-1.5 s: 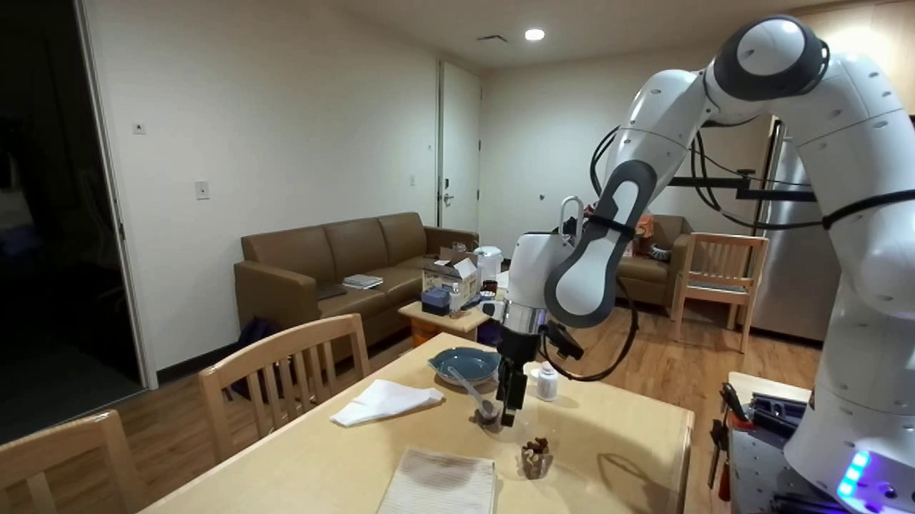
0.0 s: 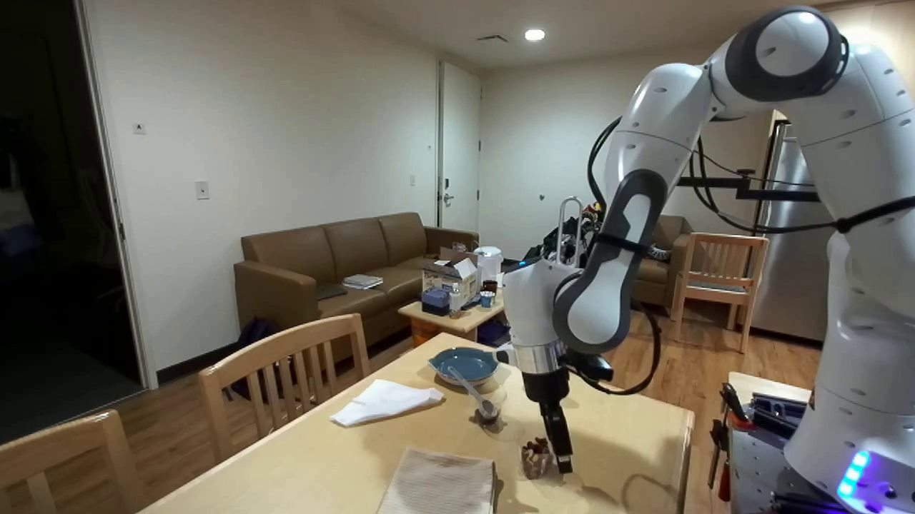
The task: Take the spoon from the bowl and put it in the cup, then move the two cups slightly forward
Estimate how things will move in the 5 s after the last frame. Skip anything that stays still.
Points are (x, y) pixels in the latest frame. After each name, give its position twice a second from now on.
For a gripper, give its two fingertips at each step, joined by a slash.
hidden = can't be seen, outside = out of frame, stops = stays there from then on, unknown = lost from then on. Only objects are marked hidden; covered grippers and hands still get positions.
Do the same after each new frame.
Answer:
clear plastic cup with brown pieces: (538, 450) (538, 453) (538, 456) (536, 457) (526, 440) (503, 415) (477, 411) (455, 411) (458, 415) (462, 421) (466, 422)
gripper: (555, 440)/(565, 470) (544, 447)/(555, 475) (546, 467)/(552, 480) (544, 470)/(545, 473) (532, 450)/(532, 452) (513, 428)/(515, 430) (477, 415)/(478, 416) (462, 421)/(463, 423) stops

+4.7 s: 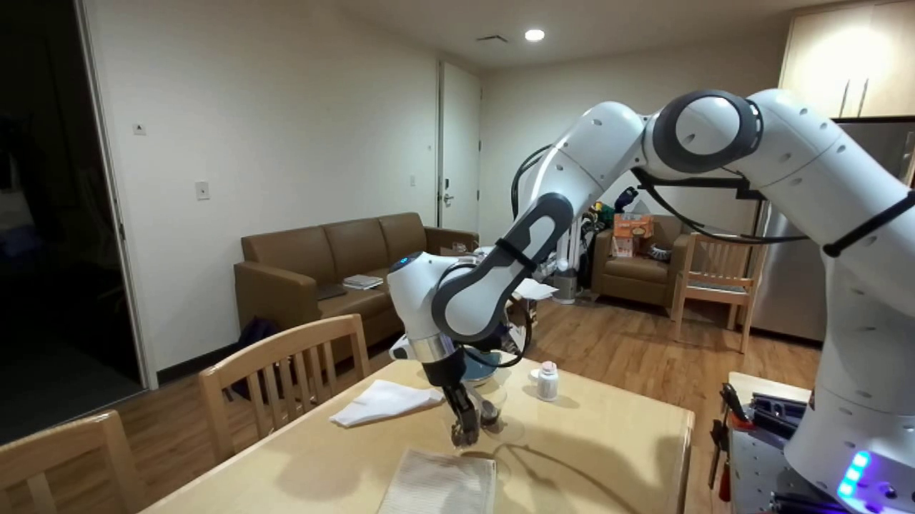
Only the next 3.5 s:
gripper: (469, 429)/(470, 430) (467, 427)/(468, 428) (488, 433)/(488, 435) (465, 446)/(466, 448) (455, 446)/(458, 449) (457, 443)/(469, 458) (439, 427)/(459, 452) (437, 407)/(456, 430)

